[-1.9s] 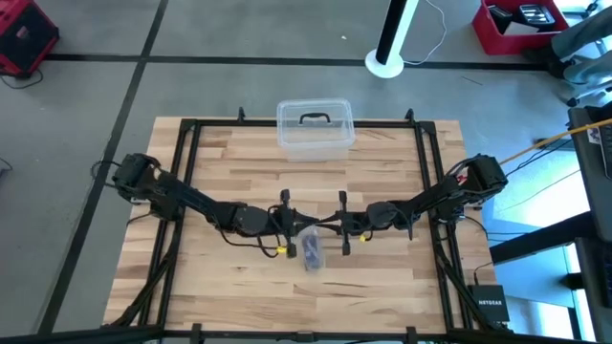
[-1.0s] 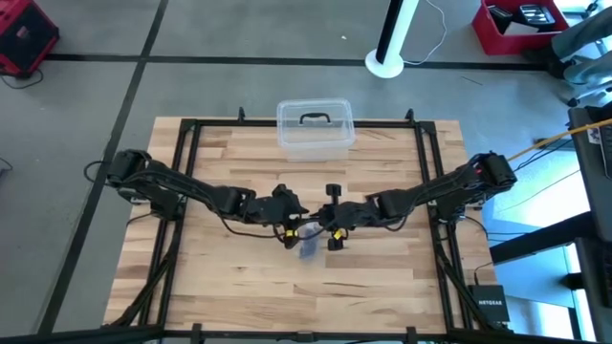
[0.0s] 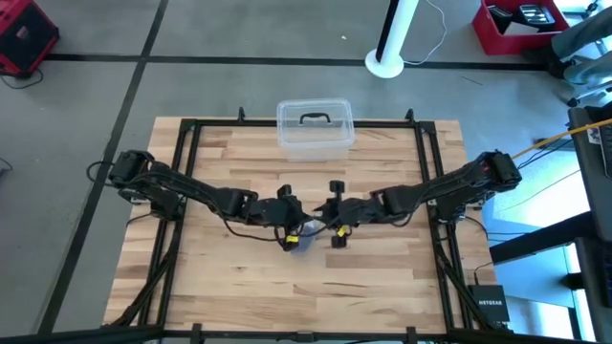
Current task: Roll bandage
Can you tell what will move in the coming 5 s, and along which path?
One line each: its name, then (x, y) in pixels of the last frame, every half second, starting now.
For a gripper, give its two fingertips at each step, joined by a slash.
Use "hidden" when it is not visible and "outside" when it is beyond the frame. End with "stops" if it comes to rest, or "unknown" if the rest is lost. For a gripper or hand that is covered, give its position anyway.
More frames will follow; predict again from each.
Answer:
robot's left gripper: (312, 218)/(312, 218) (314, 223)/(314, 223) (315, 223)/(315, 223) (316, 223)/(316, 223) (317, 224)/(317, 224) (318, 224)/(318, 224) (313, 219)/(314, 226) (318, 224)/(318, 231) (319, 220)/(319, 220) (316, 215)/(316, 215) (315, 211)/(315, 211)
robot's right gripper: (313, 218)/(313, 212) (335, 218)/(335, 208) (324, 228)/(323, 217) (318, 227)/(317, 220) (318, 224)/(318, 221) (316, 230)/(316, 228) (316, 230)/(316, 228) (316, 229)/(316, 227) (316, 228)/(316, 226) (317, 229)/(317, 227) (327, 233)/(327, 231)

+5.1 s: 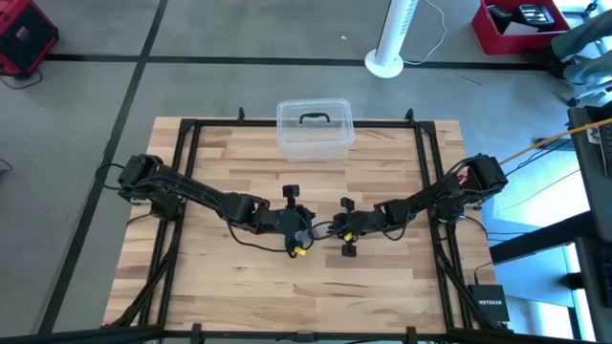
robot's left gripper: (315, 211)/(315, 211) (312, 199)/(312, 204) (271, 153)/(275, 163) (260, 122)/(267, 131) (270, 121)/(274, 128) (277, 127)/(282, 133) (281, 130)/(286, 136) (280, 126)/(284, 133) (270, 134)/(275, 139) stops
robot's right gripper: (329, 233)/(329, 232) (325, 236)/(325, 230) (313, 174)/(317, 161) (341, 119)/(349, 110) (350, 124)/(358, 119) (346, 125)/(355, 120) (343, 125)/(350, 119) (347, 129)/(355, 123) (344, 136)/(352, 129) stops

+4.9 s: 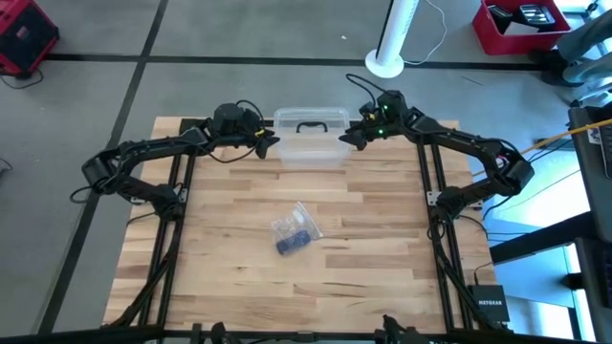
robot's right gripper: (339, 137)/(345, 132) (345, 133)/(353, 126) (346, 140)/(354, 133) (342, 138)/(349, 131) (342, 138)/(349, 131) (337, 141)/(343, 133) (351, 140)/(361, 133) (342, 142)/(349, 135) (342, 138)/(349, 133) (346, 135)/(355, 130) (342, 130)/(348, 124)

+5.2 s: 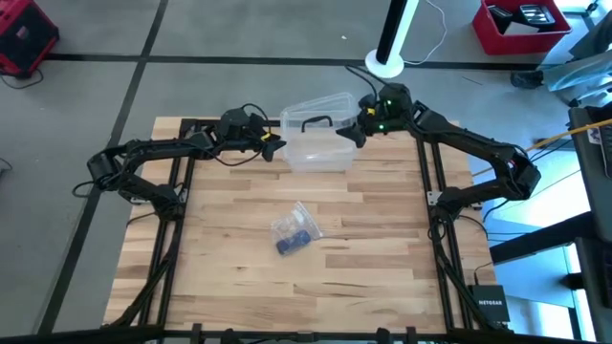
clear bag with blue bandage: (295, 231) (295, 231) (295, 231) (295, 231) (295, 231) (295, 234) (296, 237) (297, 239) (299, 242) stops
clear plastic box: (319, 140) (320, 132) (328, 129) stops
clear lid with black handle: (319, 123) (319, 124) (338, 146) (368, 194) (374, 204) (375, 205) stops
robot's left gripper: (281, 139)/(286, 144) (280, 136)/(284, 142) (273, 143)/(276, 151) (280, 177)/(281, 187) (280, 213)/(282, 223) (291, 207)/(295, 216) (302, 215)/(304, 223) (305, 225)/(305, 225) (308, 224)/(308, 224) (308, 230)/(308, 230) (308, 230)/(308, 230)
robot's right gripper: (336, 131)/(342, 124) (336, 131)/(337, 130) (355, 141)/(356, 140) (381, 193)/(381, 192) (380, 220)/(381, 214) (387, 246)/(389, 226) (374, 251)/(377, 230) (358, 249)/(363, 229) (332, 252)/(336, 234) (323, 249)/(329, 231) (317, 240)/(317, 238)

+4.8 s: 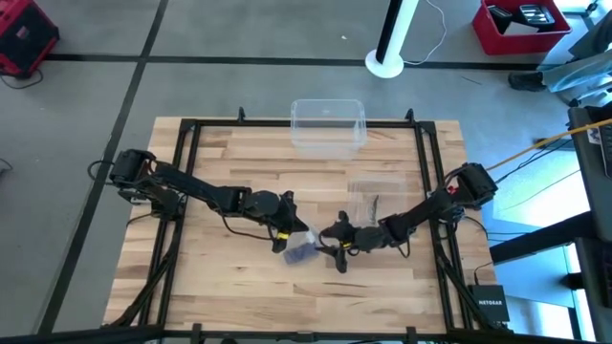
clear bag with blue bandage: (299, 245) (305, 245) (324, 170) (346, 124) (354, 117) (352, 126) (350, 129) stops
robot's left gripper: (308, 230)/(308, 230) (303, 225)/(303, 225) (285, 192)/(286, 201) (270, 171)/(272, 180) (273, 169)/(275, 179) (274, 168)/(277, 178) (274, 169)/(277, 178) (277, 175)/(279, 184) (289, 199)/(291, 208) (293, 210)/(295, 220) (293, 211)/(295, 220)
robot's right gripper: (315, 248)/(317, 235) (316, 238)/(316, 238) (326, 177)/(326, 177) (359, 99)/(359, 99) (353, 118)/(353, 118) (351, 122)/(351, 122) (348, 124)/(357, 121) (368, 162)/(376, 153) (372, 232)/(373, 219) (379, 260)/(375, 245) (372, 248)/(371, 237)

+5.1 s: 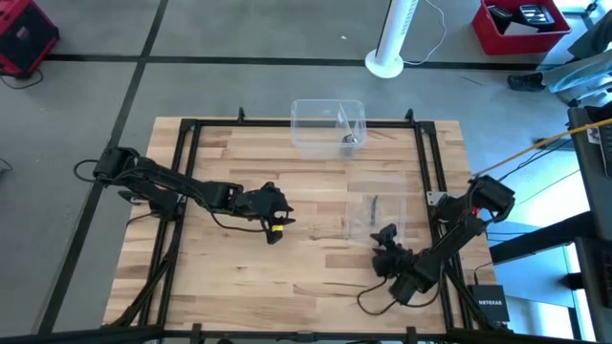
clear lid with black handle: (376, 210) (370, 207) (364, 203) (349, 199) (339, 197) (337, 201) (339, 203) (331, 156) (319, 107) (325, 109) (329, 117)
robot's left gripper: (293, 211)/(295, 220) (293, 211)/(295, 220) (303, 214)/(304, 225) (332, 216)/(333, 227) (341, 211)/(343, 221) (341, 205)/(343, 213) (336, 213)/(336, 215) (315, 158)/(315, 159) (308, 122)/(308, 124) (318, 112)/(318, 114) (329, 120)/(329, 122)
robot's right gripper: (372, 246)/(371, 235) (375, 223)/(375, 221) (376, 216)/(376, 215) (365, 211)/(365, 210) (359, 207)/(360, 206) (355, 209)/(356, 207) (358, 226)/(360, 219) (373, 222)/(377, 209) (362, 217)/(367, 207) stops

